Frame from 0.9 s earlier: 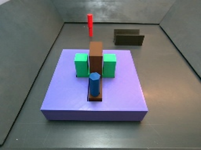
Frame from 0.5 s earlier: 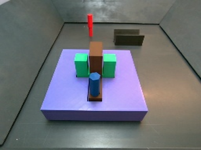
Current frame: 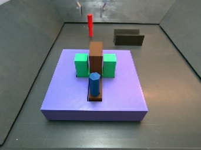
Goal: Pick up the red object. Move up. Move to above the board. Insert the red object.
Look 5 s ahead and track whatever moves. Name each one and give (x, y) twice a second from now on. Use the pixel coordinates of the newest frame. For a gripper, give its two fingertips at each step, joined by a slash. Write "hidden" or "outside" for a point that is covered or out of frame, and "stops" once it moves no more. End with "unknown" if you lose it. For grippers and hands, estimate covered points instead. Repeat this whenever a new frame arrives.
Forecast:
red cylindrical peg: (90, 25) (90, 25) (89, 25) (90, 23) (90, 20) (90, 15) hidden hidden hidden hidden (98, 0)
gripper: (100, 17)/(81, 16) (99, 23)/(81, 22) (93, 23)/(85, 23) (93, 22)/(85, 21) (92, 20)/(84, 19) (94, 12)/(86, 12) outside outside outside outside outside

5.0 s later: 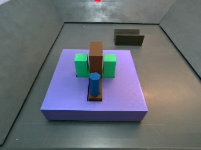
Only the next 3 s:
red cylindrical peg: (98, 0) (101, 3) (98, 22) (97, 32) (96, 39) (94, 42) (95, 47)
gripper: outside outside (105, 20)/(91, 19) (104, 30)/(91, 29) (103, 36)/(90, 35) (100, 38)/(87, 37) (101, 46)/(90, 45)

